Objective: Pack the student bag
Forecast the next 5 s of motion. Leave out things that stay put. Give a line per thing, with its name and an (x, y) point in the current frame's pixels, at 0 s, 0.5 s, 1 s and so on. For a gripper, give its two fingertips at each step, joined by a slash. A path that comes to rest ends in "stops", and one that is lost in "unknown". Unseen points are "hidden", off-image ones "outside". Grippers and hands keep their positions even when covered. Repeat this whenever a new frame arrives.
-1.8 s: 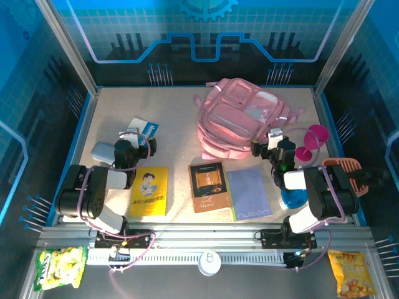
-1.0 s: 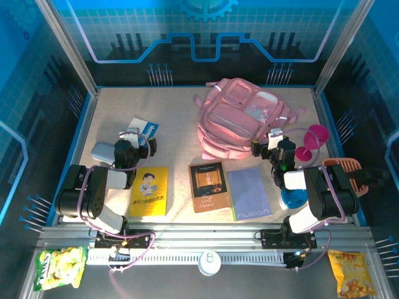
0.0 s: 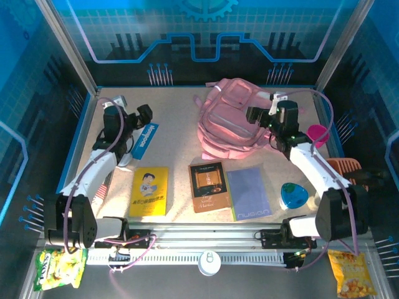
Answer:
pink backpack: (240, 118) (240, 118) (240, 118) (240, 118) (232, 116) (213, 113) (209, 116) (211, 117) (213, 117) (216, 116) (216, 114)
robot's left gripper: (127, 117)/(146, 109) (181, 149)/(195, 136) (202, 150)/(214, 136) (207, 149)/(214, 141) (205, 134)/(207, 132) (173, 126)/(175, 123) (157, 134)/(168, 126) (172, 151)/(187, 140) (179, 153)/(194, 142) (182, 141)/(197, 130) (173, 132)/(191, 126)
robot's right gripper: (252, 109)/(273, 111) (244, 122)/(262, 130) (246, 125)/(264, 134) (246, 126)/(264, 135) (248, 125)/(265, 134) (244, 124)/(259, 134) (240, 126)/(249, 135) (239, 131)/(244, 136) (239, 132)/(239, 132) (242, 132)/(243, 133) (235, 136)/(235, 137)

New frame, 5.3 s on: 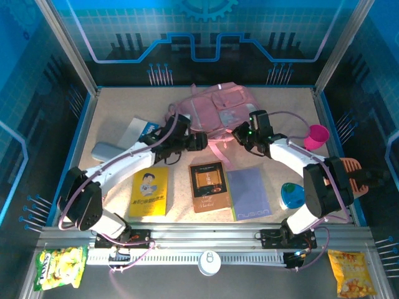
robot's left gripper: (187, 142)/(204, 140) (212, 147)/(222, 148) (220, 141)/(225, 141) (220, 140)/(222, 140) (210, 144)/(211, 144) (197, 146)/(201, 146) (198, 145)/(201, 145) (189, 145)/(190, 145) (196, 150)/(196, 150) (205, 152)/(206, 152) (206, 156)/(206, 156)
robot's right gripper: (233, 133)/(234, 134) (232, 131)/(232, 132) (230, 131)/(231, 132) (230, 130)/(231, 131) (232, 131)/(232, 132) (233, 131)/(233, 132) (233, 131)/(233, 132) (238, 128)/(239, 130) (237, 127)/(244, 136) (219, 138)/(227, 150) (217, 143)/(222, 150)

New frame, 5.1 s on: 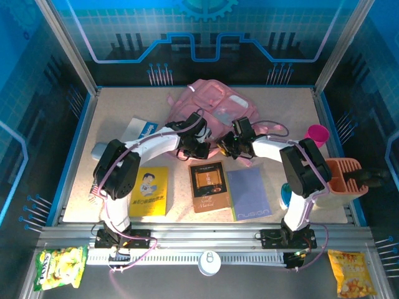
pink backpack: (210, 118) (211, 117) (206, 118) (207, 120) (209, 120) (209, 120) (210, 119) (211, 119) (214, 119) (217, 119) (220, 118)
robot's left gripper: (205, 157)/(206, 157) (185, 151)/(185, 151) (186, 152)/(186, 152) (205, 150)/(205, 150) (209, 151)/(210, 151) (209, 153)/(209, 153) (203, 150)/(203, 150) (189, 148)/(189, 148) (183, 143)/(183, 143) (198, 146)/(198, 146) (203, 151)/(203, 151)
robot's right gripper: (218, 145)/(221, 149) (223, 143)/(224, 144) (226, 132)/(227, 134) (233, 127)/(243, 137) (225, 138)/(235, 152) (223, 142)/(231, 151) (229, 142)/(230, 144) (237, 136)/(238, 137) (242, 131)/(246, 135) (230, 136)/(243, 151) (226, 144)/(239, 159)

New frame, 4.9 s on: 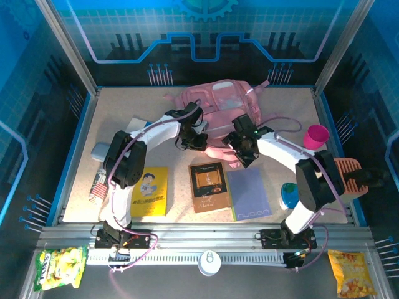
pink backpack: (220, 118) (219, 117) (217, 116) (214, 115) (205, 115) stops
lavender notebook with green spine: (248, 194) (248, 194) (248, 194) (248, 194) (248, 194) (248, 194) (248, 194) (248, 194) (249, 193) (251, 192) (255, 189)
robot's left gripper: (203, 150)/(204, 150) (199, 150)/(199, 150) (184, 135)/(184, 135) (170, 130)/(179, 130) (161, 144)/(175, 139) (173, 173)/(190, 165) (182, 187)/(194, 179) (186, 189)/(196, 183) (189, 189)/(198, 183) (191, 189)/(196, 185) (192, 192)/(196, 189)
robot's right gripper: (227, 145)/(241, 161) (229, 149)/(235, 154) (232, 146)/(235, 148) (226, 144)/(229, 147) (202, 140)/(217, 148) (210, 163)/(229, 165) (213, 178)/(225, 180) (212, 178)/(223, 180) (211, 177)/(222, 180) (213, 176)/(223, 178) (213, 172)/(222, 175)

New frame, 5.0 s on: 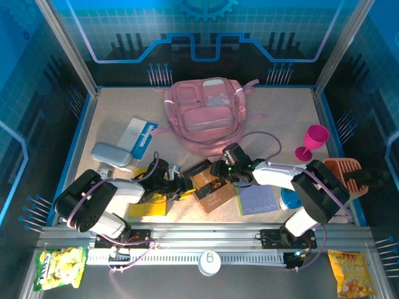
brown and black book: (208, 186) (206, 184) (206, 185) (206, 185) (206, 185) (209, 185) (210, 184) (209, 184) (209, 184) (208, 183) (197, 183)
robot's left gripper: (192, 192)/(196, 189) (190, 181)/(193, 179) (184, 182)/(189, 178) (183, 187)/(188, 183) (187, 186)/(194, 180) (191, 184)/(196, 180) (190, 186)/(197, 180) (191, 185)/(198, 179) (192, 184)/(197, 180) (191, 180)/(196, 176) (179, 177)/(184, 173)
robot's right gripper: (212, 172)/(222, 175) (213, 171)/(222, 174) (213, 174)/(221, 176) (214, 176)/(221, 177) (214, 176)/(221, 177) (219, 174)/(225, 176) (221, 175)/(226, 176) (221, 175)/(226, 177) (219, 174)/(225, 176) (213, 172)/(219, 174) (200, 175)/(206, 176)

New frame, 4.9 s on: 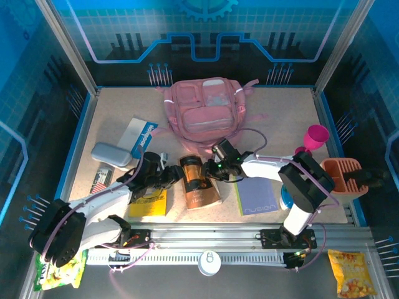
brown and black book: (199, 183) (188, 186) (187, 186) (188, 181) (188, 175) (189, 169) (189, 164) (193, 159) (186, 150) (186, 126) (189, 111)
robot's left gripper: (181, 177)/(185, 174) (170, 177)/(176, 173) (166, 186)/(174, 182) (170, 190)/(176, 187) (171, 189)/(178, 186) (166, 173)/(181, 161) (179, 168)/(189, 158) (183, 161)/(185, 159) (175, 153)/(176, 152) (178, 124)/(179, 122) (182, 112)/(183, 110)
robot's right gripper: (202, 174)/(208, 176) (194, 176)/(201, 177) (195, 179)/(207, 176) (195, 184)/(204, 181) (199, 179)/(200, 178) (198, 165)/(199, 165) (200, 157)/(200, 157) (206, 155)/(207, 155) (215, 142)/(228, 147) (218, 129)/(226, 141) (200, 122)/(205, 136)

